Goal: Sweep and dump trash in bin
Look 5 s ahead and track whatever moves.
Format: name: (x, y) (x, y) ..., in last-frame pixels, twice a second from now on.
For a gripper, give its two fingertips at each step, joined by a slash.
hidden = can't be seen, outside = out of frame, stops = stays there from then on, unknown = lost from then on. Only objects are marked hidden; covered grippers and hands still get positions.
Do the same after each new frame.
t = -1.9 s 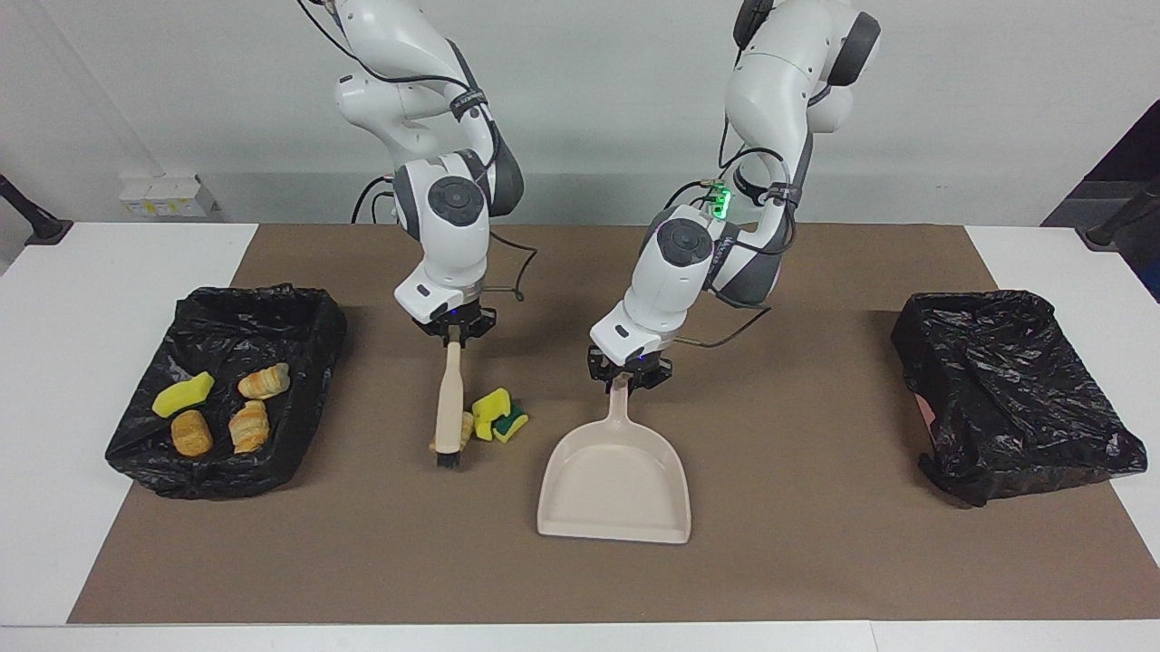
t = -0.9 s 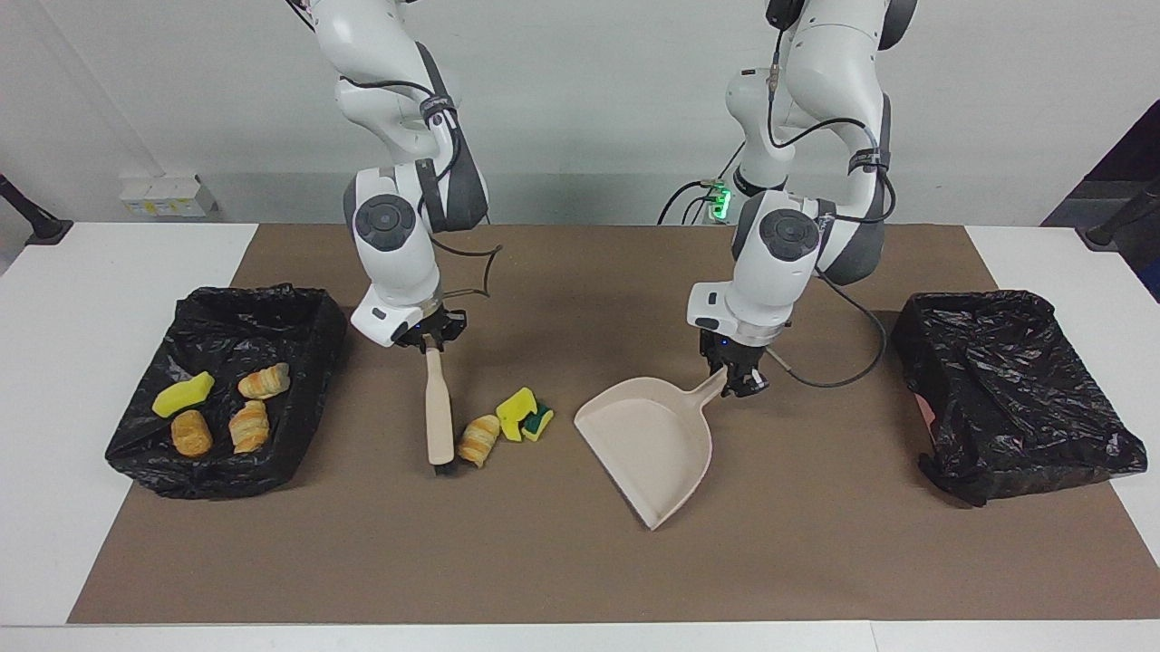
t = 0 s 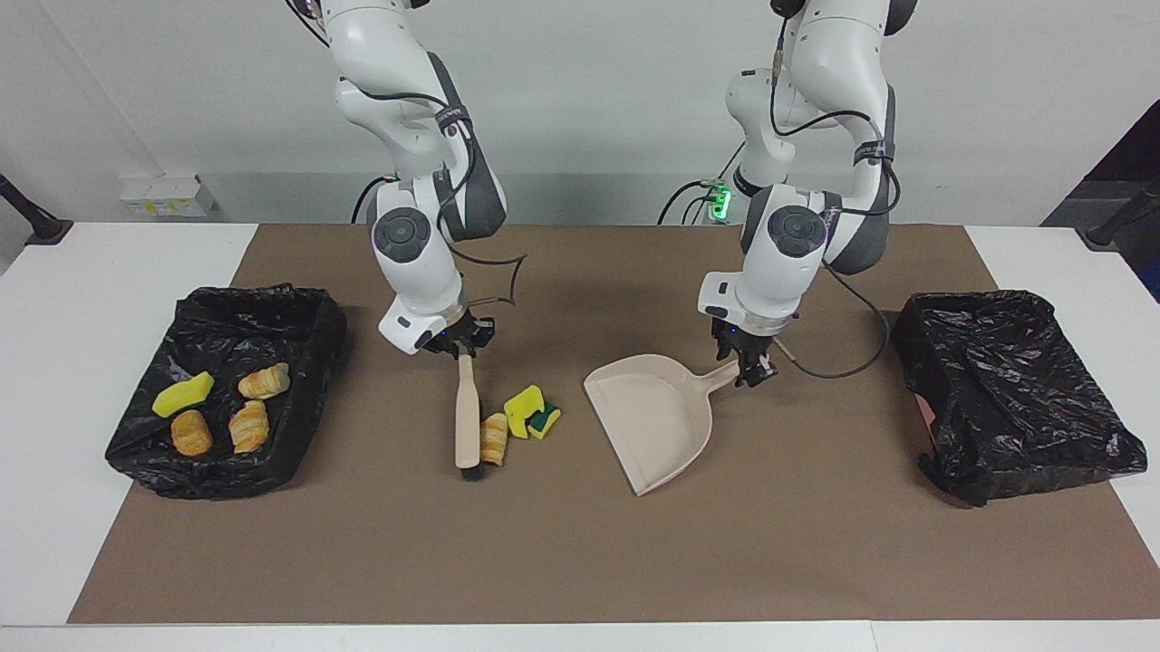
beige hand brush: (468, 413) (485, 415) (493, 413) (534, 406) (601, 392) (629, 376) (619, 357) (573, 336) (566, 339) (577, 331) (609, 333)
beige dustpan: (654, 417) (653, 417) (651, 408) (655, 404) (657, 406) (665, 417) (678, 425) (697, 429) (713, 420) (733, 389) (705, 372)
striped bread roll: (495, 438) (512, 440) (520, 439) (558, 434) (620, 429) (659, 425) (684, 426) (703, 431) (718, 423) (735, 396) (711, 381)
yellow sponge piece: (522, 407) (538, 407) (544, 405) (578, 397) (639, 391) (662, 389) (653, 374) (616, 349) (614, 348) (615, 348) (642, 366)
green and yellow sponge piece: (544, 420) (558, 417) (564, 414) (594, 398) (642, 373) (664, 376) (675, 382) (680, 391) (701, 383) (730, 355) (700, 339)
robot's left gripper: (721, 353)/(745, 384) (726, 367)/(735, 380) (729, 369)/(736, 383) (734, 366)/(741, 379) (735, 365)/(743, 379) (737, 365)/(748, 378) (746, 366)/(759, 378) (760, 363)/(773, 375) (811, 361)/(820, 376) (802, 343)/(809, 357) (766, 333)/(771, 346)
robot's right gripper: (473, 357)/(486, 356) (482, 358)/(496, 357) (486, 358)/(500, 357) (554, 344)/(567, 342) (607, 334)/(620, 332) (635, 313)/(648, 311) (589, 284)/(603, 282) (568, 280)/(581, 279) (560, 286)/(573, 285) (577, 277)/(589, 277) (620, 287)/(633, 286)

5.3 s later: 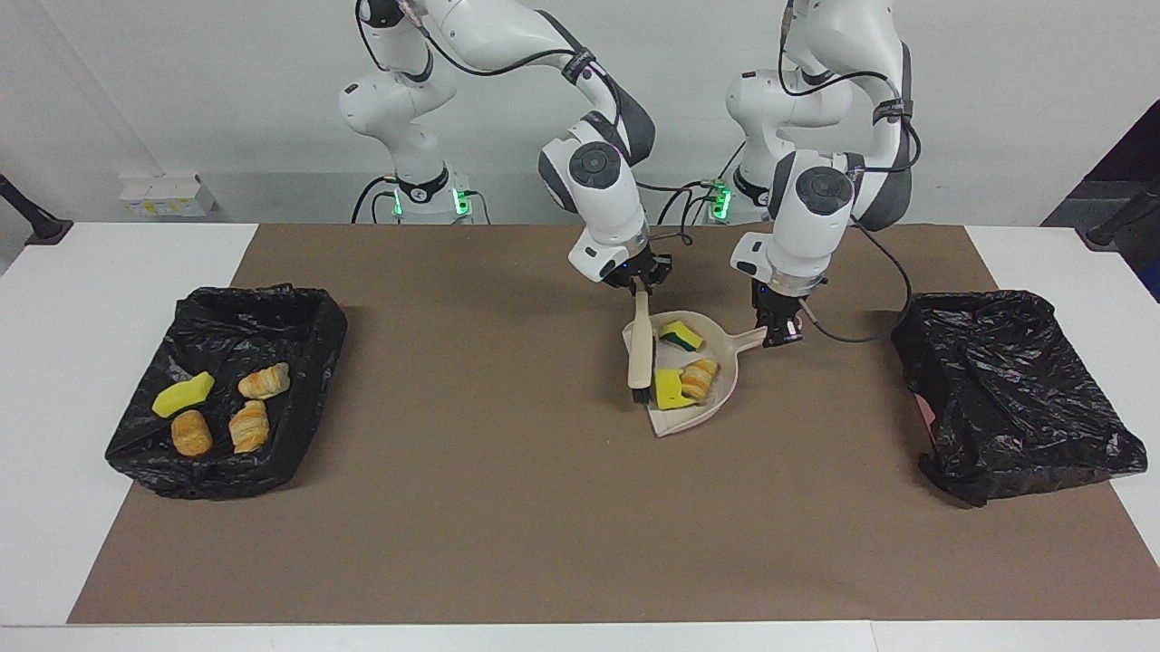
beige hand brush: (640, 342) (603, 328) (585, 308) (600, 286) (614, 279) stops
beige dustpan: (687, 368) (712, 384) (767, 402) (916, 400) (1079, 370) (1093, 357) (1108, 351) (1126, 339) (1118, 315) (1105, 316) (1043, 346)
striped bread roll: (700, 377) (725, 390) (781, 404) (930, 399) (1087, 370) (1091, 362) (1011, 386) (980, 391) stops
yellow sponge piece: (672, 389) (704, 408) (768, 428) (928, 429) (1084, 401) (1069, 395) (995, 362) (981, 355) stops
green and yellow sponge piece: (680, 335) (695, 351) (738, 369) (869, 374) (1022, 351) (1040, 342) (1021, 416) (1014, 431) stops
robot's left gripper: (761, 331)/(768, 345) (780, 334)/(791, 346) (858, 329)/(876, 338) (995, 307)/(1016, 312) (1123, 274)/(1148, 280) outside outside outside (1141, 214)/outside (1135, 211)/outside (1044, 280)/(1070, 284)
robot's right gripper: (635, 292)/(647, 291) (583, 271)/(596, 271) (585, 242)/(598, 242) (603, 241)/(615, 241) (587, 246)/(629, 245) (532, 263)/(584, 258) (420, 268)/(480, 255) (308, 272)/(372, 261) (249, 261)/(314, 255) (246, 238)/(311, 235) (240, 238)/(305, 235)

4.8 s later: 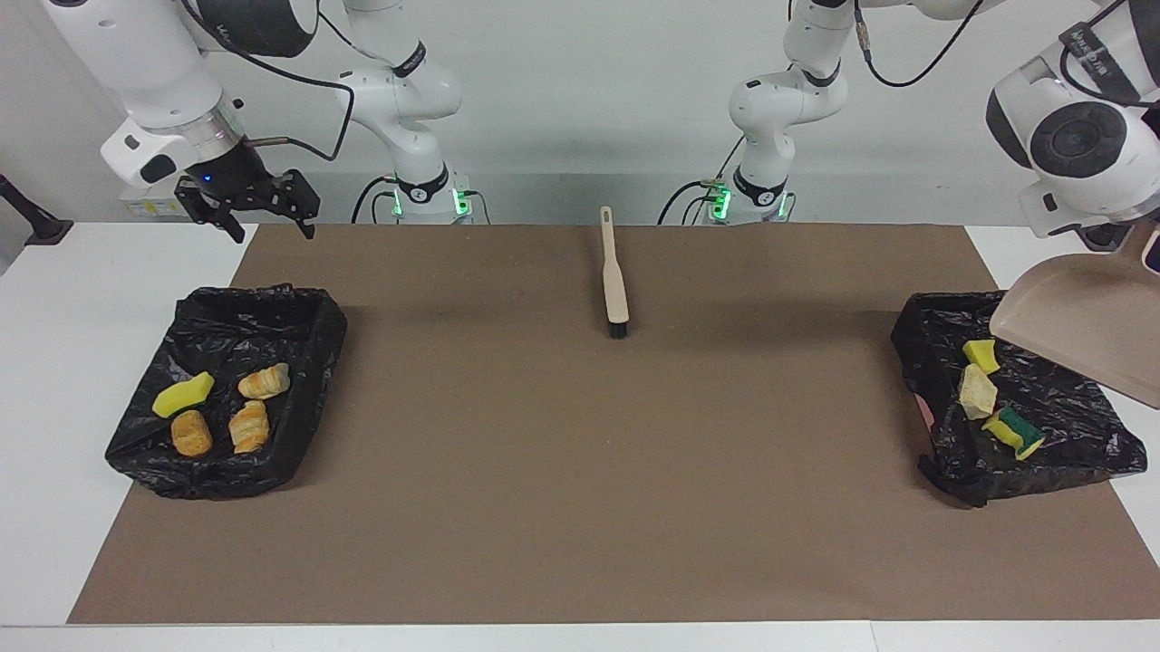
beige dustpan: (1097, 317) (918, 414) (782, 425) (649, 426) (614, 421) stops
robot's left gripper: (1094, 250)/(1122, 256) (899, 311)/(922, 314) (716, 334)/(735, 336) (618, 338)/(634, 340) (613, 339)/(629, 340) (603, 335)/(647, 337) (693, 331)/(745, 330) (811, 297)/(866, 299) (864, 259)/(922, 258) (877, 238)/(937, 237) (874, 237)/(934, 237)

